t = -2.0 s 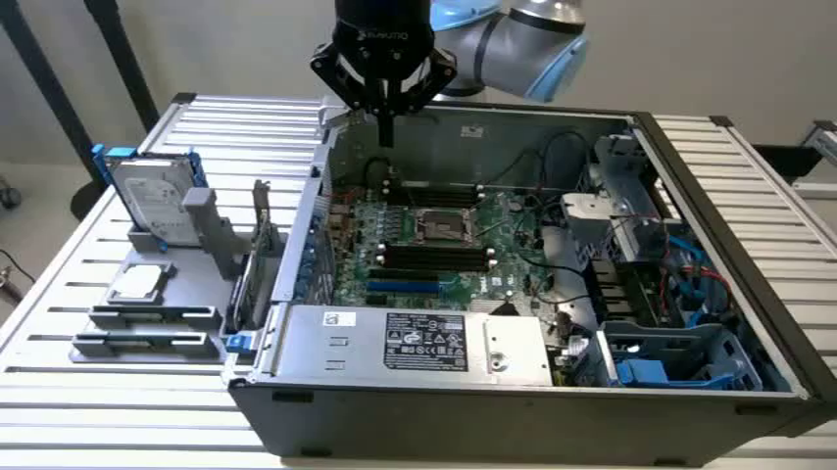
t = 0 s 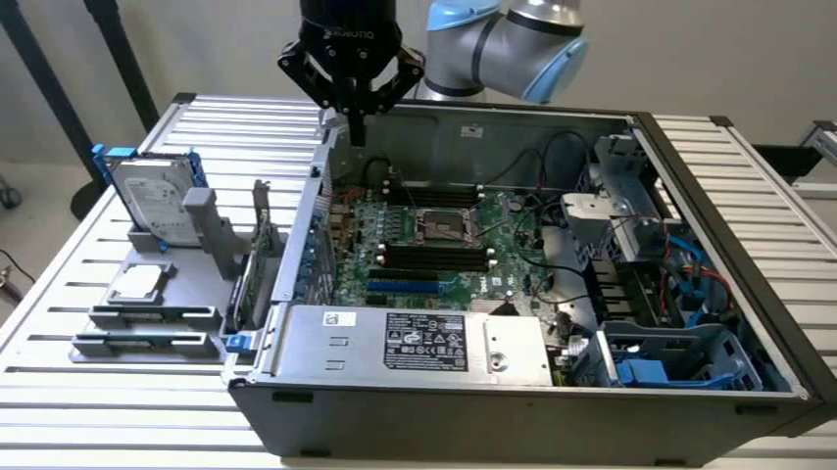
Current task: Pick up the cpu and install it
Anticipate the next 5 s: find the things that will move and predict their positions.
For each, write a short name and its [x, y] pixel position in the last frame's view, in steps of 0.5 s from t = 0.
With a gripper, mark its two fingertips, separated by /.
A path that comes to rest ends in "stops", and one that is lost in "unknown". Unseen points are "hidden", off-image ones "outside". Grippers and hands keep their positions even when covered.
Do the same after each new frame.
gripper: [358, 142]/[357, 142] [335, 142]/[335, 142] [313, 142]/[312, 142] [290, 141]/[290, 141] [268, 141]/[267, 141] [246, 142]/[245, 142] [223, 144]/[223, 144] [201, 146]/[200, 146] [179, 149]/[178, 148] [157, 151]/[157, 151] [136, 154]/[135, 154]

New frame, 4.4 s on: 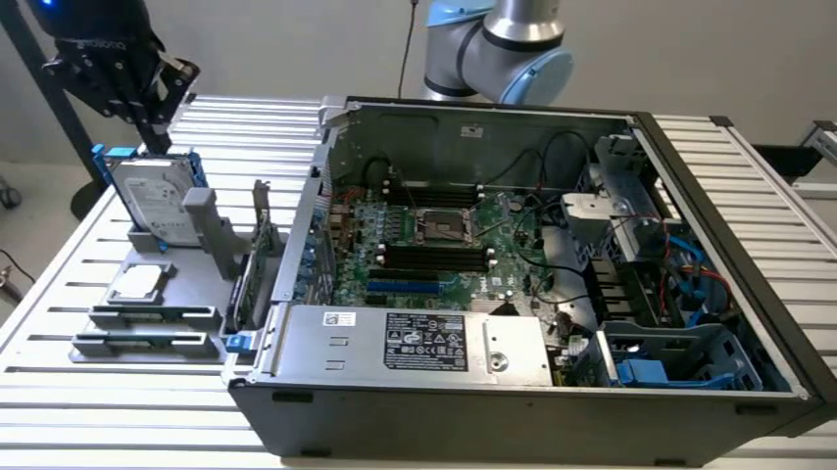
gripper: [161, 150]/[161, 150] [140, 153]/[140, 153] [119, 157]/[119, 157] [99, 160]/[99, 160] [88, 162]/[88, 162] [88, 162]/[88, 162] [88, 162]/[88, 162] [92, 162]/[85, 162] [101, 162]/[74, 160] [109, 163]/[65, 159] [116, 169]/[64, 165]

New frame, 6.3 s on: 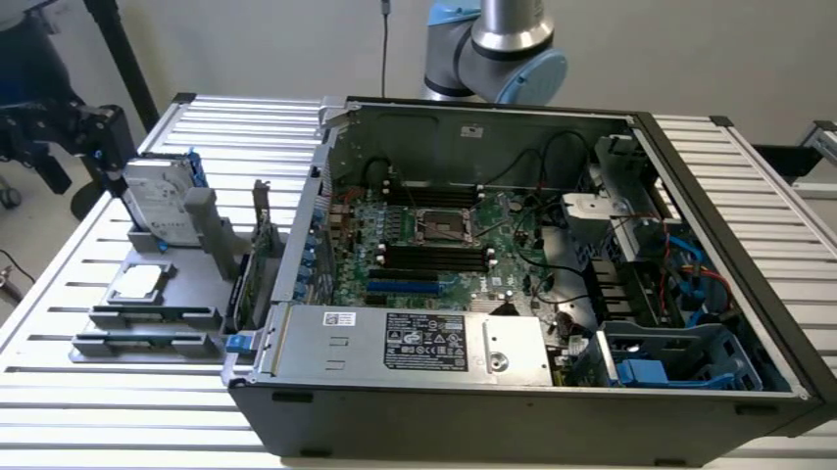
gripper: [120, 193]/[68, 190] [125, 198]/[73, 196] [129, 203]/[77, 201] [134, 208]/[82, 208] [138, 214]/[86, 214] [141, 220]/[90, 219] [144, 226]/[93, 226] [146, 233]/[96, 233] [149, 239]/[99, 239] [152, 244]/[103, 244] [153, 250]/[105, 249]

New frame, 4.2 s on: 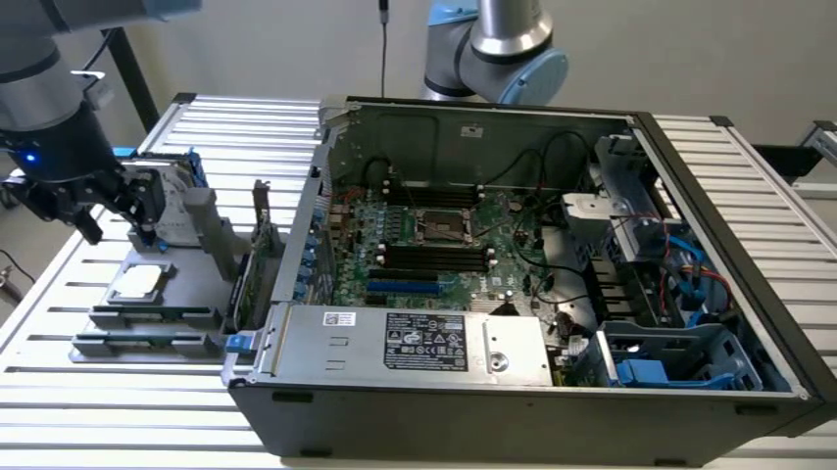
gripper: [150, 241]/[101, 241] [152, 246]/[104, 246] [154, 252]/[106, 251] [156, 257]/[109, 257] [158, 263]/[111, 262] [158, 269]/[111, 268] [157, 272]/[110, 271] [158, 273]/[111, 272] [159, 275]/[112, 274] stops

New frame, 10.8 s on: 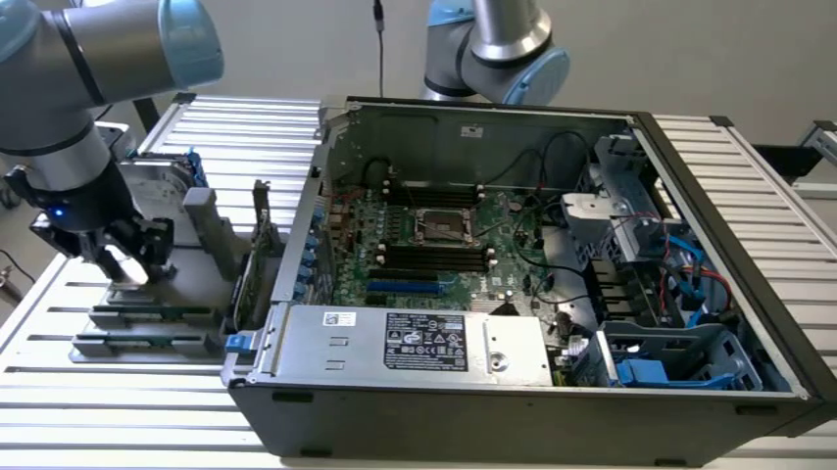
silver square CPU: [135, 272] [128, 259] [121, 246] [114, 234] [120, 220] [127, 206] [133, 192] [145, 179] [161, 166] [176, 154] [186, 146]
gripper: [156, 277]/[118, 275] [148, 266]/[110, 264] [141, 254]/[101, 252] [136, 242]/[95, 239] [139, 229]/[96, 226] [147, 214]/[102, 211] [156, 199]/[111, 196] [170, 183]/[123, 179] [184, 166]/[136, 162] [202, 154]/[152, 149] [225, 152]/[175, 146]

